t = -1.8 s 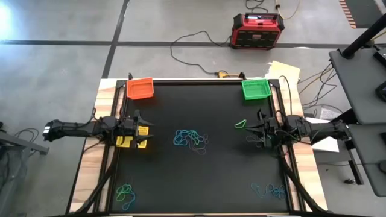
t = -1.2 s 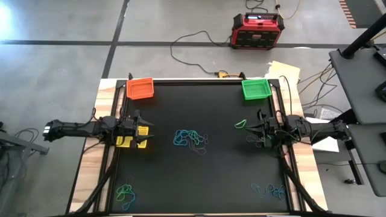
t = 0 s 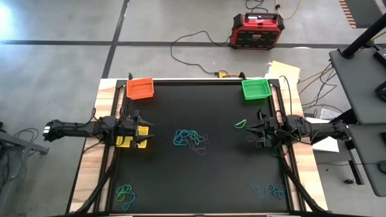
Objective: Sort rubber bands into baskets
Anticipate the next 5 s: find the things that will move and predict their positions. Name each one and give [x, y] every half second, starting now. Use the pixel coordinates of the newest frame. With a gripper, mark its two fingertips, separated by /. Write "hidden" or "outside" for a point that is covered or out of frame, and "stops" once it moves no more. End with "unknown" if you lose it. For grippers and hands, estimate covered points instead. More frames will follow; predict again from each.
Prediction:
left gripper: [154, 125]/[154, 136] [145, 114]/[143, 125] [150, 117]/[148, 129] [154, 114]/[153, 125] [159, 117]/[160, 127] [165, 121]/[167, 130] [171, 123]/[174, 131] [175, 124]/[179, 131] [179, 132]/[183, 140] stops

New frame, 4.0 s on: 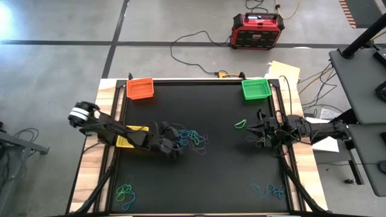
blue rubber band: [180, 139] [180, 139] [180, 139] [180, 141] [180, 147] [177, 150] [169, 146] [169, 138] [169, 135] [170, 136] [171, 138]
blue rubber band: [183, 136] [183, 136] [183, 136] [182, 138] [183, 142] [181, 144] [177, 142] [175, 134] stops
left gripper: [179, 132]/[183, 140] [179, 133]/[183, 141] [179, 134]/[184, 141] [178, 137]/[183, 143] [177, 143]/[180, 146] [175, 145]/[177, 147] [167, 143]/[169, 145] [166, 133]/[168, 136] [166, 128]/[168, 131] [168, 126]/[171, 133] [170, 128]/[173, 138]

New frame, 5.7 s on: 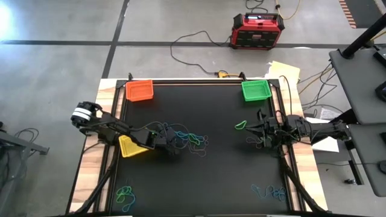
blue rubber band: [173, 140] [172, 142] [171, 143] [169, 144] [163, 146] [147, 140] hidden hidden hidden hidden hidden
left gripper: [173, 133]/[176, 142] [172, 138]/[175, 144] [172, 142]/[174, 146] [169, 145]/[171, 147] [159, 146]/[160, 148] [144, 138]/[145, 140] [136, 133]/[138, 134] [135, 139]/[137, 141] [136, 140]/[138, 142] [136, 140]/[140, 144] [137, 139]/[143, 145]

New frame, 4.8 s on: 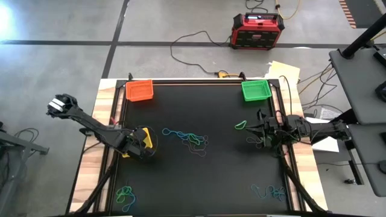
left gripper: [136, 139]/[142, 145] [137, 138]/[144, 145] [139, 137]/[146, 144] [152, 135]/[160, 143] [164, 135]/[169, 144] [168, 135]/[172, 144] [169, 132]/[171, 142] [172, 129]/[173, 140] [175, 129]/[174, 139] [173, 131]/[172, 139] [173, 133]/[172, 137]

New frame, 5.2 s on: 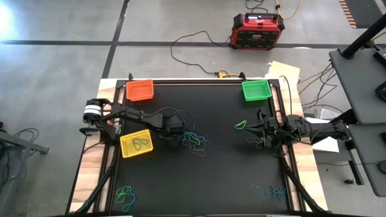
blue rubber band: [177, 136] hidden hidden hidden [180, 139] [180, 138] [179, 139] [173, 142] [162, 135] [144, 138] hidden
left gripper: [173, 134]/[173, 137] [175, 136]/[175, 139] [177, 138]/[177, 141] [178, 138]/[178, 141] [177, 138]/[177, 140] [176, 138]/[176, 140] [174, 139]/[175, 141] [167, 138]/[168, 141] [156, 134]/[157, 136] [140, 137]/[142, 138] [139, 141]/[141, 143]

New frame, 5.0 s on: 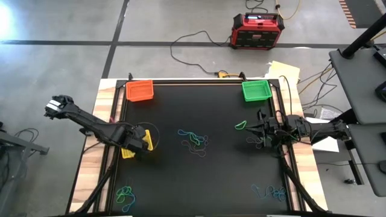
left gripper: [139, 141]/[141, 143] [139, 141]/[141, 144] [139, 140]/[142, 145] [140, 138]/[145, 146] [148, 136]/[152, 144] [163, 133]/[167, 142] [175, 130]/[178, 139] [181, 128]/[182, 137] [184, 128]/[184, 137] [184, 130]/[184, 136] [185, 132]/[185, 136]

